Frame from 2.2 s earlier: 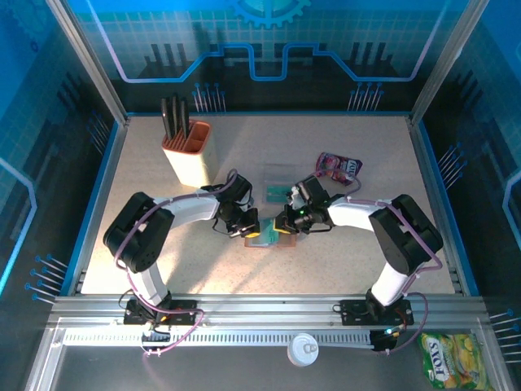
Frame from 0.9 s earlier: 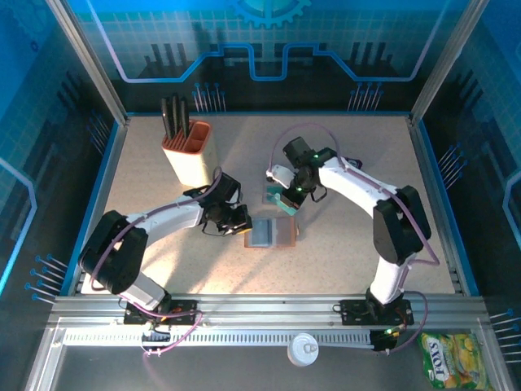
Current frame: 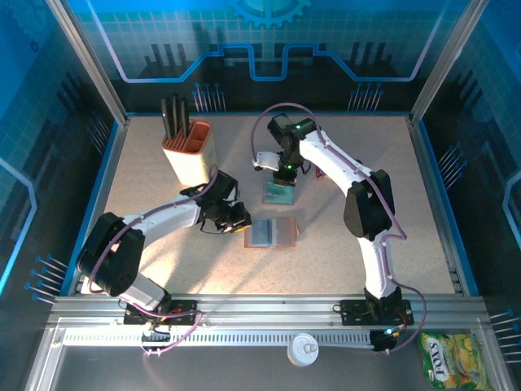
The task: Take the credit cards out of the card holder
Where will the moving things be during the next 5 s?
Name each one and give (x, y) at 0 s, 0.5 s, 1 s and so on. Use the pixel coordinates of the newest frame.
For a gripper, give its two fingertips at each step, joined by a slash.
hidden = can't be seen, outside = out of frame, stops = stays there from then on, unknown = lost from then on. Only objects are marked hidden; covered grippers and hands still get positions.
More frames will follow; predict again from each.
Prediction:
robot's right gripper: (279, 184)/(279, 183) (282, 188)/(282, 187) (283, 188)/(284, 183) (271, 188)/(274, 182) (259, 214)/(263, 210) (255, 222)/(260, 221) (252, 226)/(260, 225) (253, 228)/(262, 228) (262, 228)/(271, 228) (265, 228)/(274, 228) (266, 228)/(274, 229)

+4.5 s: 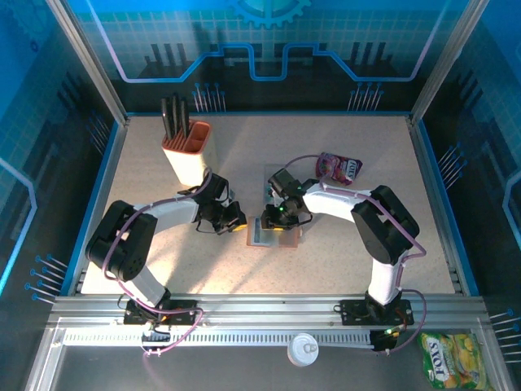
robot's left gripper: (245, 226)/(246, 225) (250, 225)/(252, 223) (255, 229)/(259, 226) (259, 229)/(263, 226) (267, 225)/(271, 222) (275, 226)/(280, 223) (276, 226)/(283, 221) (281, 223)/(288, 219) (278, 220)/(285, 216) (257, 221)/(263, 216) (253, 228)/(257, 224)
robot's right gripper: (265, 228)/(274, 228) (266, 228)/(274, 229) (266, 227)/(271, 228) (265, 226)/(271, 227) (271, 211)/(277, 213) (281, 213)/(287, 215) (284, 212)/(290, 214) (290, 213)/(297, 215) (287, 219)/(293, 221) (275, 227)/(282, 229) (270, 228)/(276, 230)

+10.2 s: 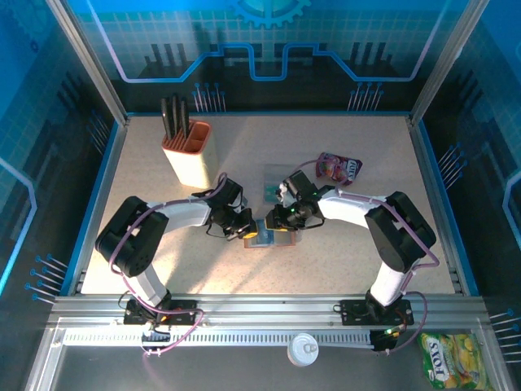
blue credit card: (261, 232) (261, 232) (261, 232) (261, 232) (261, 232) (262, 232) (264, 231) (267, 230) (272, 229) (277, 216) (282, 207)
robot's right gripper: (268, 227)/(275, 228) (267, 229)/(274, 230) (267, 229)/(273, 230) (268, 229)/(275, 231) (269, 231)/(276, 232) (267, 230)/(273, 231) (269, 230)/(272, 231) (272, 228)/(273, 229) (276, 227)/(277, 228) (282, 215)/(282, 215) (285, 206)/(285, 205)

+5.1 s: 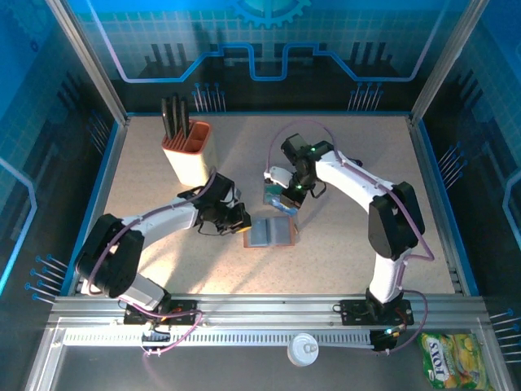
blue credit card: (283, 206) (280, 185) (281, 176) (282, 177) (282, 179) (281, 180) (280, 181) (281, 181) (281, 182) (281, 182) hidden
robot's left gripper: (249, 227)/(250, 226) (244, 231)/(245, 230) (241, 231)/(242, 231) (241, 233)/(242, 232) (241, 233)/(242, 232) (240, 234)/(242, 233) (240, 234)/(242, 233) (240, 234)/(241, 233) (240, 234)/(241, 233) (243, 234)/(244, 234) (246, 236)/(246, 236)
robot's right gripper: (285, 205)/(285, 204) (280, 182)/(280, 181) (282, 172)/(282, 172) (284, 176)/(284, 175) (284, 181)/(284, 177) (281, 178)/(282, 174) (279, 172)/(280, 166) (279, 170)/(280, 169) (281, 175)/(281, 175) (274, 172)/(276, 169) (265, 204)/(266, 203)

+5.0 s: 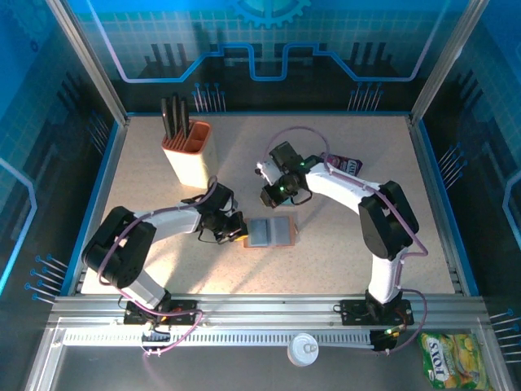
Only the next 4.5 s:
robot's left gripper: (246, 236)/(246, 235) (246, 237)/(246, 237) (245, 237)/(246, 237) (245, 237)/(245, 237) (245, 237)/(245, 237) (245, 237)/(245, 237) (244, 235)/(244, 235) (250, 227)/(253, 226) (254, 230)/(258, 228) (254, 230)/(259, 227)
robot's right gripper: (264, 202)/(266, 201) (261, 218)/(263, 218) (258, 227)/(265, 227) (255, 230)/(262, 231) (255, 233)/(263, 233) (259, 234)/(268, 234) (261, 234)/(269, 235) (264, 235)/(270, 236) stops

